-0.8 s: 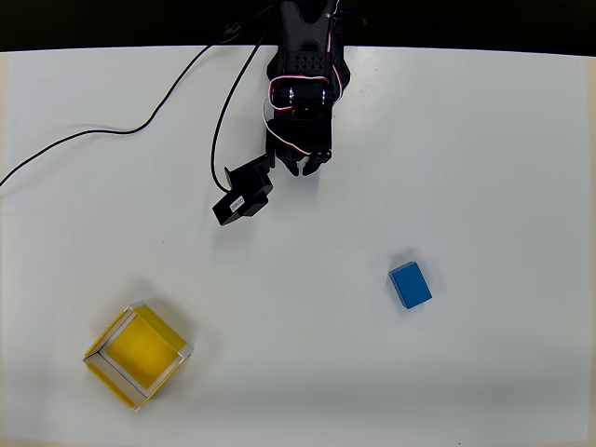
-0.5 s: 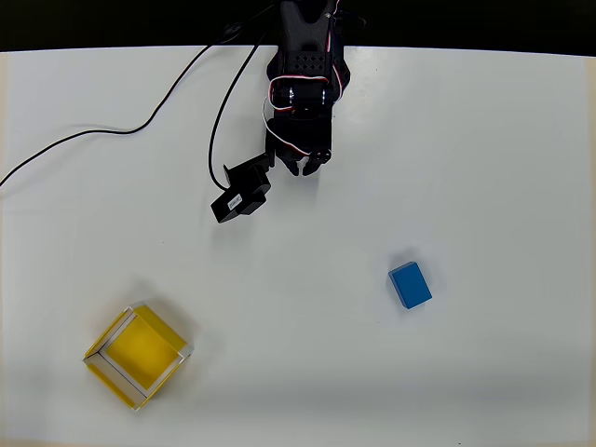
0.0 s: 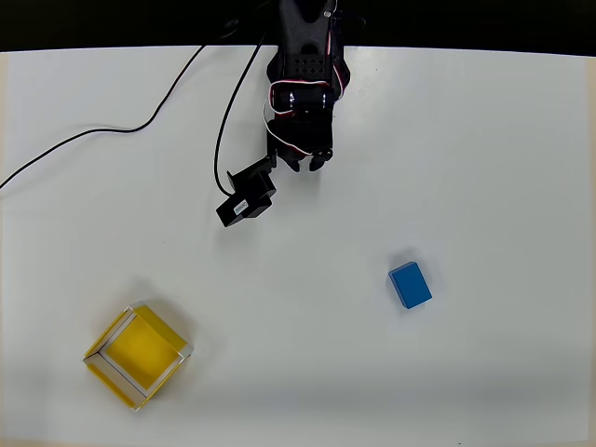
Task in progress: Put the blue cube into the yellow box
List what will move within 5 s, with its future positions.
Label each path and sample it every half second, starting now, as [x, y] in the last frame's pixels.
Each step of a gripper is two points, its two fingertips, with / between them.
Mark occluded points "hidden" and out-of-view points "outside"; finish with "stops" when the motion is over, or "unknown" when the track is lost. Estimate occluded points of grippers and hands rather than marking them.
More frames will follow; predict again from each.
blue cube: [410, 285] [410, 285] [410, 285] [410, 285] [410, 285] [410, 285] [410, 285] [406, 290] [387, 314] [312, 346] [185, 353]
gripper: [299, 169]/[307, 169] [326, 216]/[356, 213] [334, 261]/[393, 252] [359, 303]/[419, 289] [383, 304]/[440, 287] [394, 297]/[447, 279] [397, 297]/[434, 285] [399, 301]/[422, 292] [383, 325]/[405, 315] [302, 377]/[330, 372] [164, 368]/[193, 378]

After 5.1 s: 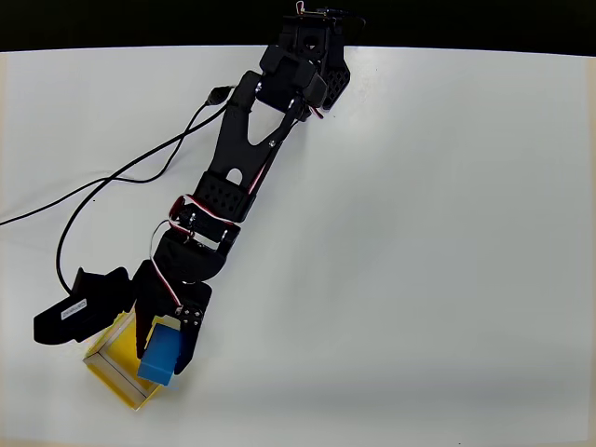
blue cube: [160, 355] [127, 357] [119, 364] [123, 362] [118, 346] stops
gripper: [143, 362]/[170, 374] [110, 362]/[133, 377] [99, 367]/[121, 383] [108, 363]/[129, 378] [106, 361]/[139, 385] [152, 360]/[172, 371] [226, 332]/[243, 336] [288, 270]/[288, 270] [292, 228]/[292, 228] [295, 189]/[295, 189] [296, 172]/[296, 172]

